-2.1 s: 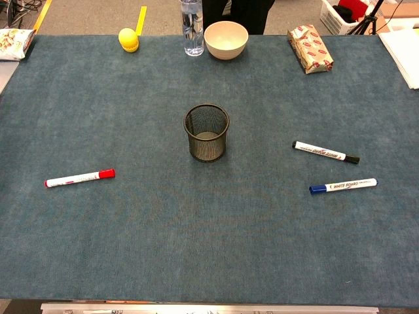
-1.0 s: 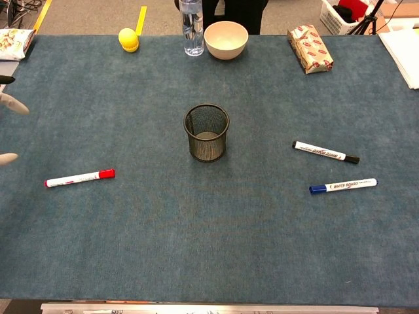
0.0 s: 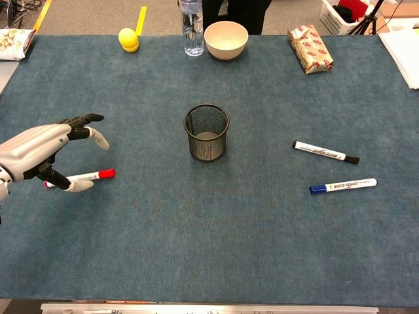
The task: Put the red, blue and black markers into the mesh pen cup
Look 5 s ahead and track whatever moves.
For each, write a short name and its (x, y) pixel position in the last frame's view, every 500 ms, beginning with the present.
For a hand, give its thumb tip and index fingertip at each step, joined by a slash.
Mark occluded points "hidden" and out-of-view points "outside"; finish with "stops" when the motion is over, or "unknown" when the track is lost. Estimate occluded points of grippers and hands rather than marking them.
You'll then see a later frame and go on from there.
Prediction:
red-capped marker: (80, 178) (80, 178) (80, 178) (80, 178) (80, 178) (80, 177) (80, 177) (82, 172) (88, 153) (107, 111) (153, 78)
left robot hand: (92, 184)/(107, 148) (93, 189)/(105, 160) (91, 190)/(100, 166) (89, 188)/(95, 169) (88, 186)/(91, 170) (87, 181)/(90, 171) (87, 180)/(90, 171) (89, 175)/(91, 166) (94, 156)/(96, 146) (107, 113)/(109, 101) (152, 82)/(154, 67)

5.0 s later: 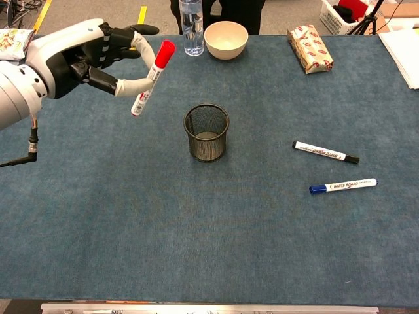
red-capped marker: (153, 78) (178, 57) (196, 63) (206, 72) (209, 77) (206, 87) (209, 113) (213, 128) stops
left robot hand: (152, 82)/(154, 67) (178, 60)/(178, 44) (196, 64)/(195, 52) (207, 74)/(205, 60) (211, 78)/(208, 65) (206, 83)/(206, 69) (204, 86)/(209, 68) (178, 94)/(186, 73) (98, 107)/(107, 85) (24, 120)/(31, 95) (0, 143)/(4, 111)
right robot hand: outside outside outside outside outside outside outside outside outside (386, 151)/(373, 102) (346, 181)/(331, 148)

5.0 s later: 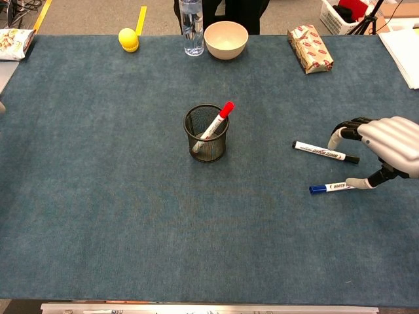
blue-capped marker: (344, 186) (344, 186) (344, 186) (344, 186) (344, 186) (344, 186) (344, 186) (345, 187) (346, 187) (345, 186) (339, 175)
right robot hand: (346, 181)/(331, 148) (338, 188)/(327, 169) (336, 191)/(325, 176) (334, 192)/(325, 180) (331, 194)/(321, 181) (329, 191)/(323, 183) (330, 191)/(324, 184) (331, 193)/(325, 185) (331, 194)/(325, 187) (331, 194)/(324, 187) (327, 182)/(321, 174)

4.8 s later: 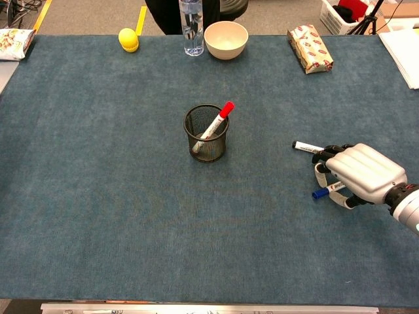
blue-capped marker: (343, 184) (333, 160) (299, 111) (255, 84) (212, 84) (198, 106) (206, 133) (201, 130) stops
right robot hand: (330, 194)/(324, 186) (322, 164)/(317, 154) (293, 114)/(289, 103) (253, 84)/(249, 71) (211, 83)/(208, 69) (196, 106)/(194, 90) (200, 132)/(200, 111) (225, 117)/(219, 76) (289, 125)/(282, 88) (314, 155)/(311, 137) (312, 152)/(312, 138)

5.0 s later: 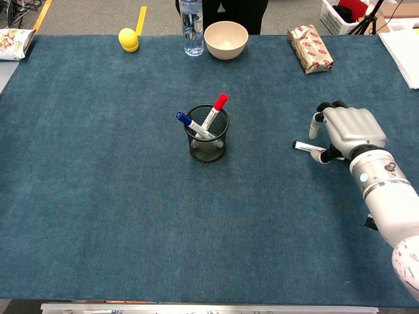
black-capped marker: (326, 152) (326, 152) (326, 152) (325, 152) (322, 147) (297, 109) (250, 86) (210, 82) (197, 110) (197, 125) (197, 133)
right robot hand: (312, 152)/(312, 138) (308, 154)/(308, 141) (305, 155)/(305, 143) (304, 154)/(304, 145) (302, 149)/(301, 140) (282, 107)/(281, 96) (241, 81)/(240, 68) (204, 75)/(203, 60) (191, 104)/(188, 83) (196, 119)/(190, 69) (233, 114)/(225, 43)

